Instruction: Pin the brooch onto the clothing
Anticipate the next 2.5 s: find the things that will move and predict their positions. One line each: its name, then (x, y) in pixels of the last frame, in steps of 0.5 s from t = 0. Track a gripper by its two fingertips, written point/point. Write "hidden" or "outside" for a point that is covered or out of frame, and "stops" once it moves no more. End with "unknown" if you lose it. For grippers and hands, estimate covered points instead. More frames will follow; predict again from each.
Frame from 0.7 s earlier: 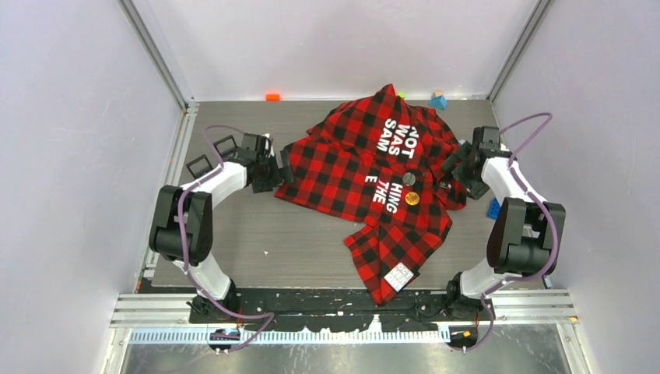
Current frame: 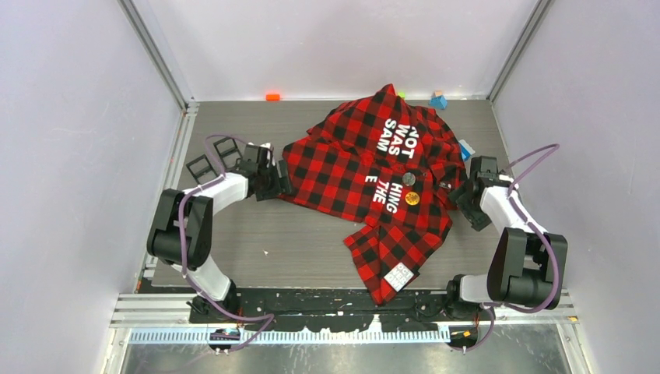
robot's left gripper: (275, 195)/(294, 191) (285, 187)/(285, 187) (272, 186)/(273, 185) (254, 179)/(280, 171) (226, 134)/(259, 132) (225, 152)/(258, 152)
robot's right gripper: (457, 206)/(474, 226) (465, 218)/(466, 219) (472, 215)/(473, 215) (469, 193)/(484, 213) (476, 151)/(500, 168) (459, 152)/(483, 163)

